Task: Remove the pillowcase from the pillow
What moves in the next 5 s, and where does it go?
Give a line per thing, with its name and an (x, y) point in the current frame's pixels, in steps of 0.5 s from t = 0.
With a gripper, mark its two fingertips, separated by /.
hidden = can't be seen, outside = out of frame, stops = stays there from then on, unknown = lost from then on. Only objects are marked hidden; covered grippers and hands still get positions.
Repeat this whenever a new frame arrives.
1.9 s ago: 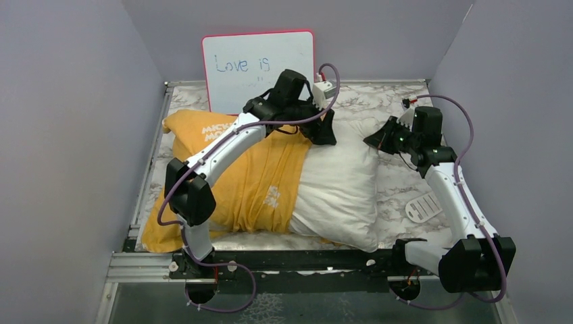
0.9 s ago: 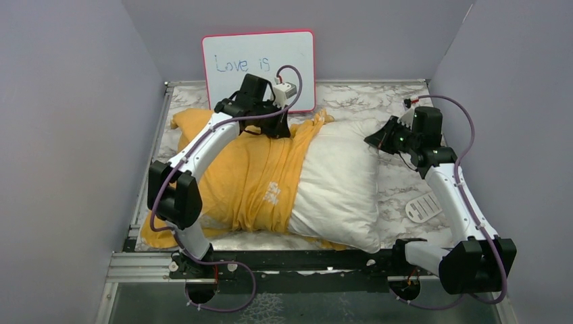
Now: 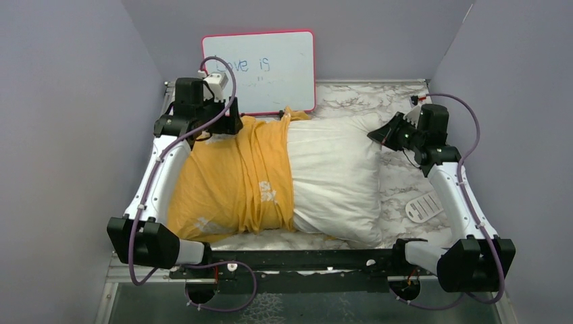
white pillow: (285, 177) (286, 177) (287, 177) (288, 171) (296, 161) (296, 161) (296, 161) (296, 160) (296, 155) stops
orange pillowcase: (231, 179) (230, 179) (230, 180) (234, 179) (255, 172) (253, 168) (252, 167) (252, 166) (252, 163) (255, 159) (256, 158)
robot's left gripper: (223, 122)/(243, 124) (265, 124)/(282, 129) (253, 127)/(253, 127) (221, 122)/(238, 122) (252, 127)/(275, 134) (285, 178)/(310, 190) (284, 205)/(310, 215) (287, 212)/(309, 220) (311, 210)/(334, 218) (309, 193)/(326, 194) (314, 195)/(314, 195)
robot's right gripper: (371, 134)/(371, 134) (370, 134)/(370, 134) (374, 132)/(374, 132) (377, 120)/(377, 120) (374, 122)/(391, 132) (384, 160)/(403, 173) (373, 189)/(390, 203) (372, 193)/(372, 194) (376, 179)/(376, 179) (379, 176)/(379, 176) (374, 169)/(384, 178)

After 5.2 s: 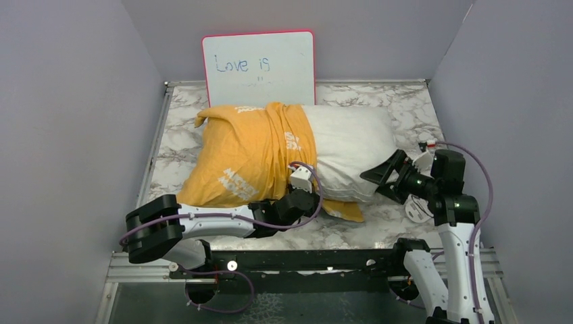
white pillow: (300, 154) (302, 155) (308, 154) (312, 156) (314, 154) stops
orange pillowcase: (255, 158) (259, 159) (267, 162) (270, 167) (274, 164) stops
robot's left gripper: (319, 197)/(319, 197) (331, 201)/(331, 201) (350, 196)/(350, 196) (347, 200)/(347, 200) (312, 193)/(332, 199) (314, 190)/(319, 191) (271, 192)/(277, 191) (277, 190)/(297, 193) (271, 187)/(271, 187) (251, 189)/(267, 188) (287, 180)/(304, 183)
robot's right gripper: (362, 174)/(374, 188) (374, 179)/(389, 196) (369, 188)/(380, 206) (374, 175)/(375, 178) (373, 170)/(373, 170) (376, 170)/(376, 170) (381, 166)/(381, 166) stops

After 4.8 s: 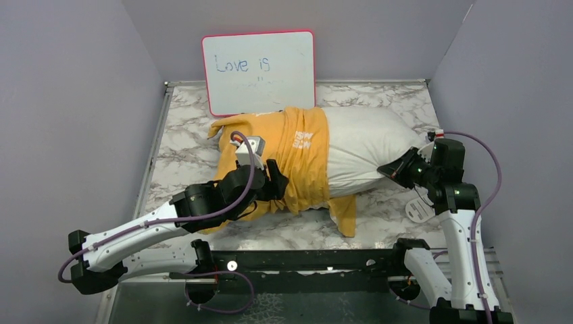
white pillow: (316, 153) (316, 153) (316, 152) (317, 152) (322, 155) (323, 159) (323, 164) (322, 167) (321, 167) (317, 173) (315, 177)
orange pillowcase: (277, 164) (276, 164) (276, 162) (273, 161) (282, 170) (278, 175) (273, 179) (269, 181) (269, 181) (265, 191) (261, 195)
robot's left gripper: (270, 177)/(287, 179) (306, 200)/(322, 206) (310, 188)/(315, 188) (283, 194)/(283, 194) (290, 159)/(313, 163) (286, 132)/(306, 134) (283, 154)/(283, 154) (244, 142)/(259, 142) (287, 97)/(311, 104) (297, 134)/(297, 134) (291, 137)/(291, 137)
robot's right gripper: (381, 169)/(381, 169) (381, 169)/(381, 169) (382, 169)/(382, 169) (382, 168)/(382, 168) (388, 175)/(388, 175) (378, 180)/(385, 184) (368, 140)/(376, 146) (362, 157)/(366, 161) (361, 156)/(366, 160) (366, 135)/(374, 141) (377, 106)/(390, 112)

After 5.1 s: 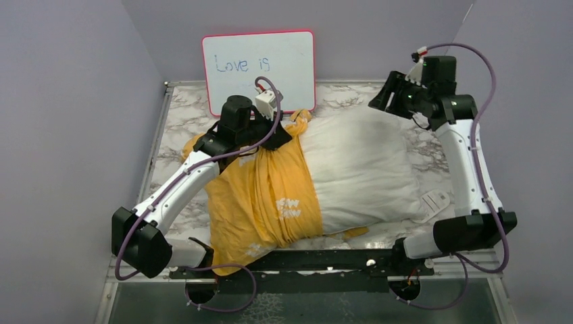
white pillow: (314, 177) (312, 180) (312, 183) (310, 182) (309, 181) (307, 178) (304, 175) stops
orange pillowcase: (260, 195) (256, 195) (254, 195) (252, 193) (252, 191) (249, 187) (245, 183) stops
robot's left gripper: (292, 136)/(292, 136) (295, 136)/(295, 136) (290, 136)/(290, 136) (270, 113)/(290, 122) (275, 131)/(284, 134) (247, 124)/(248, 124) (231, 120)/(251, 121) (219, 124)/(243, 123) (235, 132)/(236, 132) (226, 130)/(226, 130) (215, 115)/(236, 114)
robot's right gripper: (370, 104)/(385, 109) (364, 117)/(385, 120) (370, 122)/(370, 122) (370, 117)/(370, 117) stops

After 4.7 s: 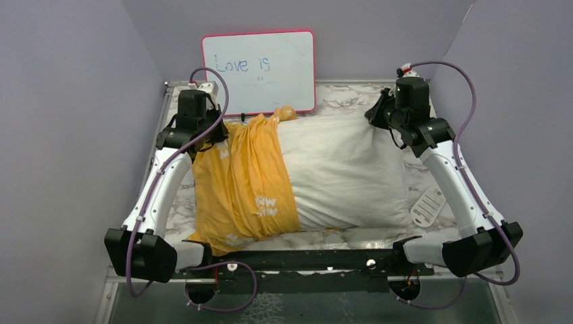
white pillow: (302, 175) (303, 176) (303, 176) (303, 176) (302, 176) (300, 174) (301, 170) (307, 159) (307, 152) stops
orange pillowcase: (244, 184) (244, 185) (244, 185) (242, 186) (243, 186) (238, 186) (237, 183) (250, 177) stops
robot's left gripper: (224, 130)/(224, 130) (243, 118)/(262, 121) (246, 132)/(248, 132) (229, 128)/(248, 129) (261, 122)/(283, 129) (257, 117)/(276, 121) (229, 122)/(239, 121) (231, 103)/(253, 106) (269, 141)/(291, 147) (300, 188)/(320, 196) (295, 199)/(315, 204)
robot's right gripper: (369, 113)/(369, 113) (372, 114)/(372, 114) (371, 114)/(371, 114) (371, 114)/(371, 114) (371, 114)/(371, 114) (371, 114)/(371, 114) (365, 107)/(365, 107) (361, 87)/(374, 90) (359, 124)/(379, 129) (360, 174)/(375, 184) (359, 177)/(373, 197)

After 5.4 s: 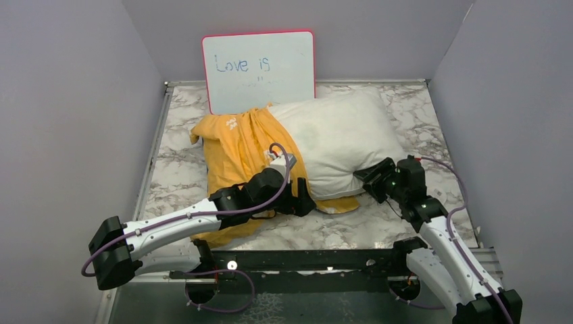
white pillow: (305, 152) (304, 149) (305, 147) (310, 144) (312, 144) stops
orange pillowcase: (250, 173) (252, 169) (252, 164) (258, 155) (258, 153) (258, 153) (260, 150) (263, 147) (264, 146) (265, 149) (264, 151)
robot's left gripper: (295, 199)/(315, 204) (290, 201)/(310, 205) (281, 197)/(303, 197) (283, 185)/(289, 185) (271, 191)/(271, 191) (251, 195)/(271, 194) (248, 191)/(266, 191) (241, 181)/(241, 181) (227, 181)/(234, 179) (253, 185)/(275, 188) (285, 187)/(302, 188)
robot's right gripper: (357, 173)/(364, 184) (361, 171)/(361, 171) (362, 168)/(362, 169) (367, 166)/(367, 166) (371, 161)/(371, 161) stops

